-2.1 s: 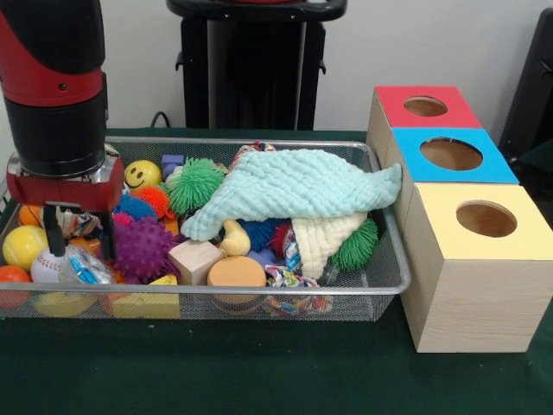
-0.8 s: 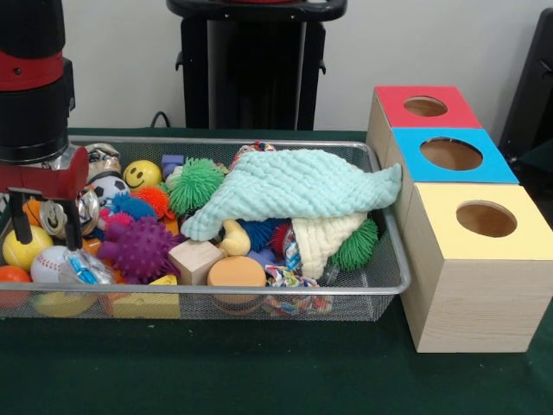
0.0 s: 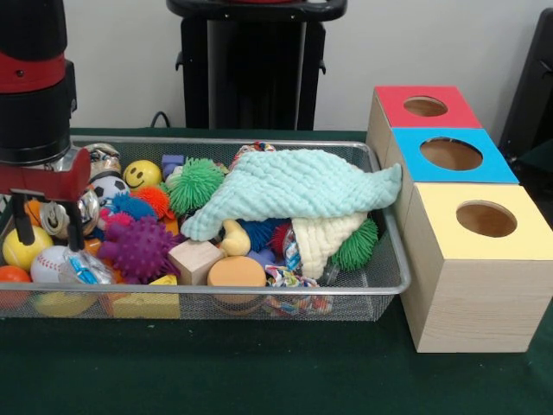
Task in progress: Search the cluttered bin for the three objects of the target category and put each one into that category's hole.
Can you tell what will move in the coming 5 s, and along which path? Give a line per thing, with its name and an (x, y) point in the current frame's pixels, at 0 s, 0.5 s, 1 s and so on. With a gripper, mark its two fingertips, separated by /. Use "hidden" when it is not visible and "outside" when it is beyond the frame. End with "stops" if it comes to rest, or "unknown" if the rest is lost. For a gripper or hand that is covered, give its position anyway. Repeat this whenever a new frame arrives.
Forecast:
gripper: (62, 248)/(24, 244) (68, 249)/(30, 246) (76, 250)/(38, 246) (78, 245)/(39, 242) (75, 243)/(36, 240) (78, 245)/(39, 242) (96, 252)/(58, 249) (116, 256)/(78, 254) (116, 256)/(78, 254) (116, 257)/(78, 255) (101, 254)/(63, 252)

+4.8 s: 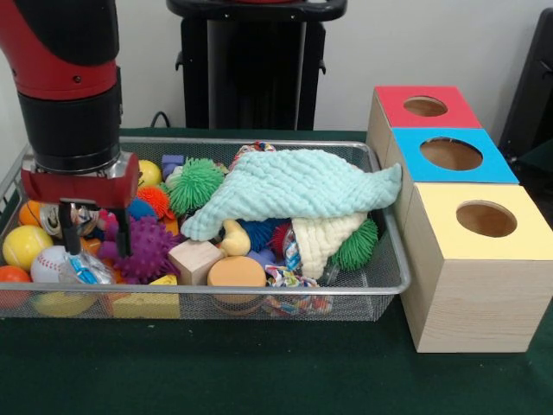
gripper: (116, 257)/(78, 255) (95, 253)/(57, 250) (80, 251)/(43, 248) (75, 255)/(37, 251) (72, 261)/(33, 258) (58, 279)/(17, 275) (85, 275)/(46, 272) (99, 273)/(60, 270) (98, 273)/(59, 270) (98, 273)/(59, 271) (94, 272)/(55, 269)

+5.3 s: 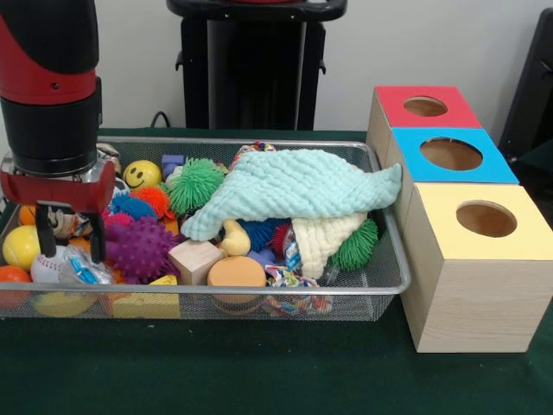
gripper: (85, 262)/(47, 259) (92, 246)/(56, 243) (97, 244)/(62, 241) (93, 248)/(57, 244) (76, 265)/(39, 261) (55, 280)/(16, 275) (57, 279)/(17, 275) (73, 269)/(36, 265) (78, 266)/(40, 262) (81, 267)/(44, 264) (83, 269)/(46, 265)

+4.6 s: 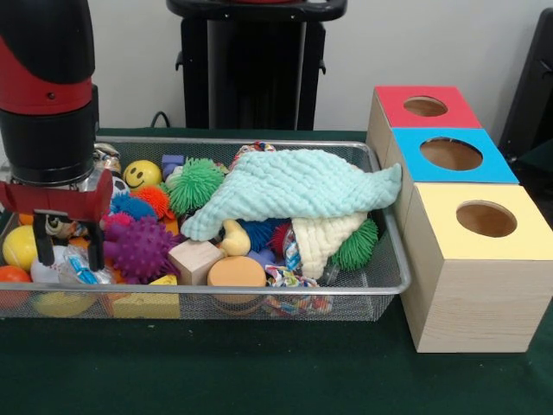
crushed clear plastic bottle with blue label: (86, 270) (86, 270) (86, 270) (89, 271) (98, 274) stops
gripper: (82, 268)/(44, 264) (84, 269)/(47, 265) (86, 270)/(50, 267) (91, 275)/(56, 272) (91, 275)/(58, 273) (73, 273)/(73, 273) (73, 273)/(73, 273) (73, 273)/(73, 273) (70, 270)/(70, 270) (63, 259)/(63, 259) (51, 249)/(51, 249)

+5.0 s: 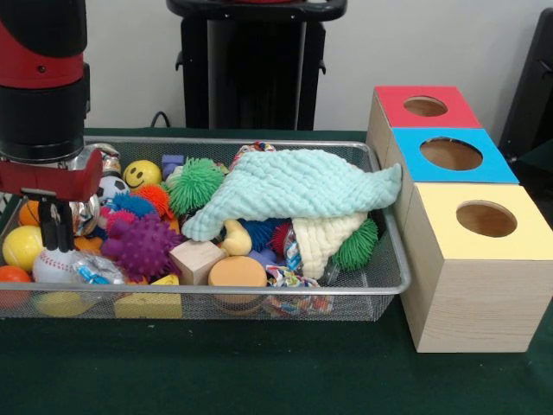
gripper: (51, 249)/(51, 249) (45, 246)/(45, 246) (45, 246)/(45, 246) (49, 245)/(49, 245) (49, 245)/(49, 245) (51, 245)/(47, 245) (67, 246)/(29, 242) (64, 244)/(25, 239) (67, 243)/(29, 238) (81, 215)/(43, 211) (90, 178)/(52, 175)

